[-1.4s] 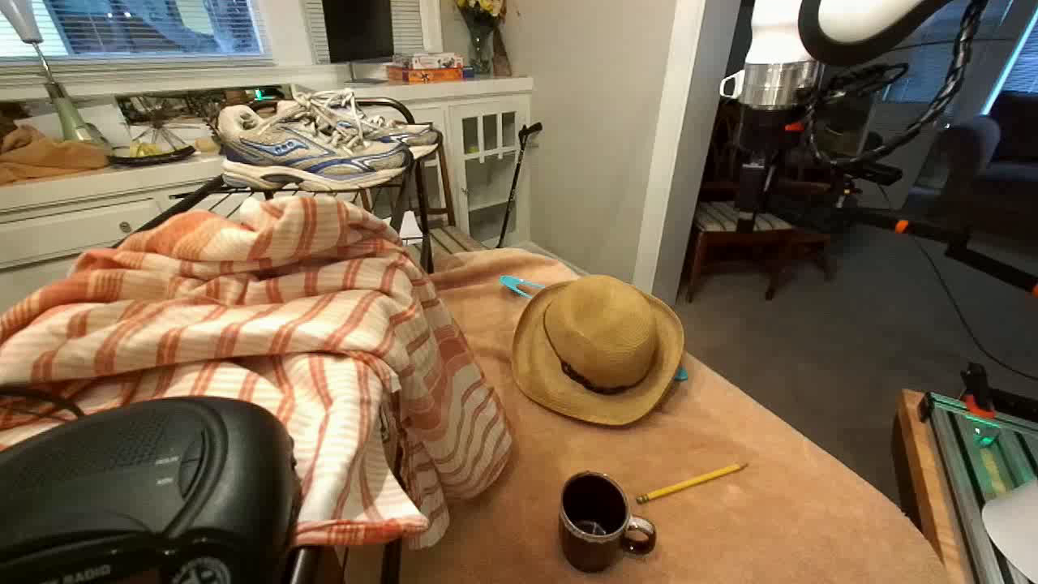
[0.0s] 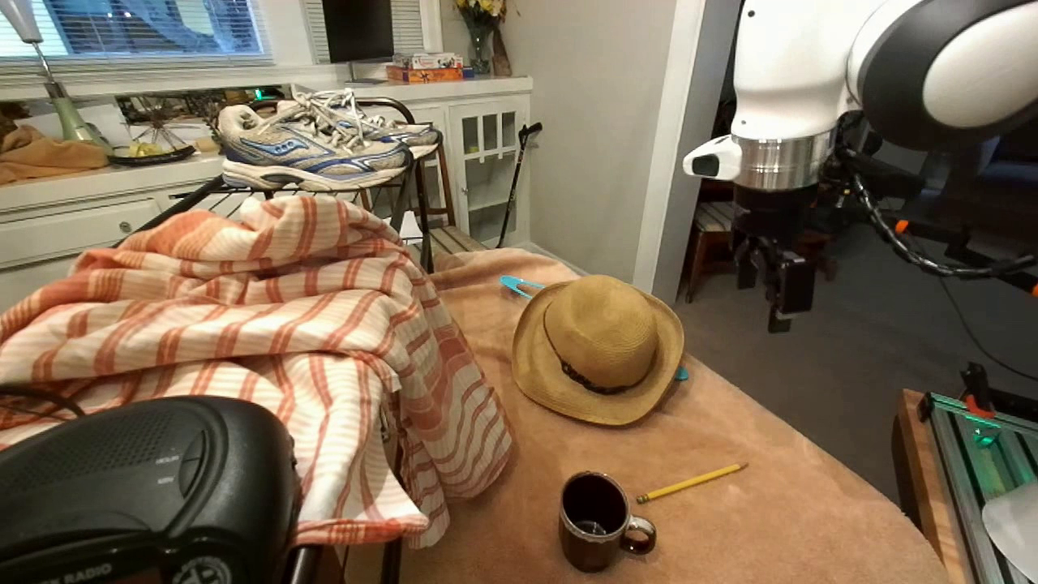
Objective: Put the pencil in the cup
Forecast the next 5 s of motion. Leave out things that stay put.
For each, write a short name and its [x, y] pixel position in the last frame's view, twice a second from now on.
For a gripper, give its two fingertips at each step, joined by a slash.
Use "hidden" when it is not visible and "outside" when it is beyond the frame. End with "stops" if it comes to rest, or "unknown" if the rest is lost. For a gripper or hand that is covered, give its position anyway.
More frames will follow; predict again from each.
yellow pencil: [693, 482] [693, 482] [693, 482] [693, 482] [693, 482] [693, 482] [693, 482] [691, 481] [690, 480] [687, 477] [659, 450]
gripper: [745, 288]/[776, 328] [766, 346]/[816, 398] [748, 424]/[811, 490] [720, 459]/[776, 528] [718, 458]/[774, 526] [687, 449]/[736, 514] [667, 468]/[698, 510] [656, 474]/[683, 511] [651, 482]/[667, 504] [651, 488]/[656, 495] [638, 473]/[641, 479]

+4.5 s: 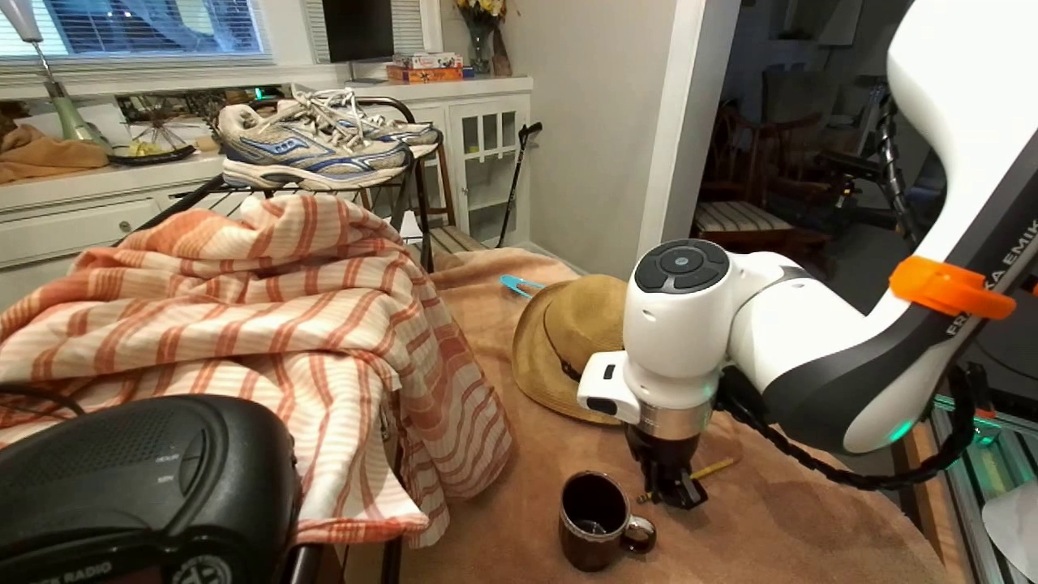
yellow pencil: [689, 479] [661, 452] [629, 432] [580, 458] [557, 502] [550, 449] [555, 447] [566, 457] [582, 479] [583, 498] [577, 520]
gripper: [651, 488]/[657, 496] [640, 477]/[644, 482] [591, 420]/[593, 425] [544, 441]/[546, 448] [510, 488]/[513, 497] [508, 425]/[510, 432] [516, 417]/[518, 424] [534, 432]/[537, 438] [557, 461]/[561, 467] [559, 467]/[572, 486] [560, 428]/[595, 485]

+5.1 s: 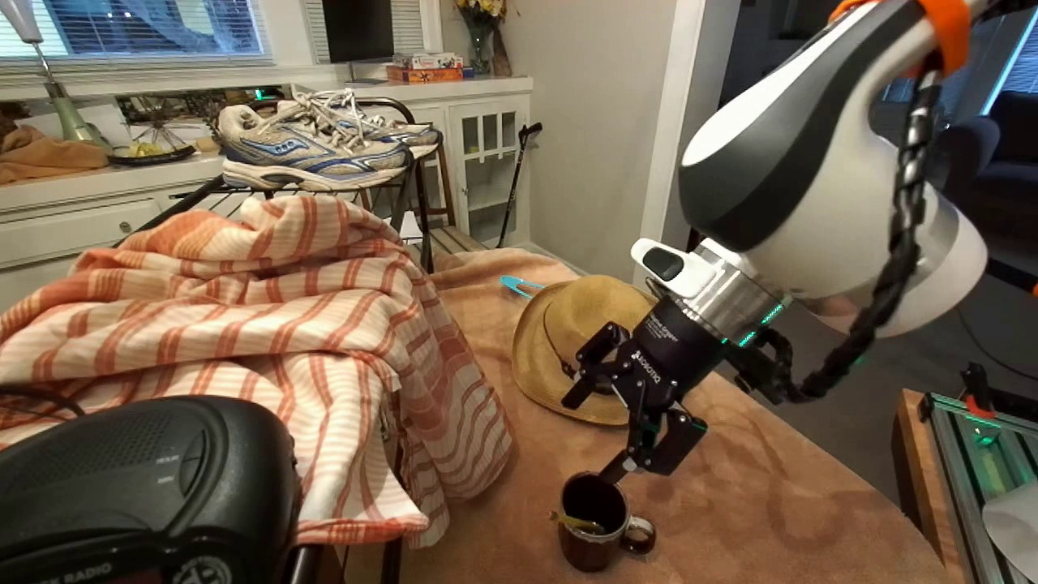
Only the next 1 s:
gripper: [568, 411]/[604, 478] [649, 430]/[682, 503] [705, 442]/[732, 506]

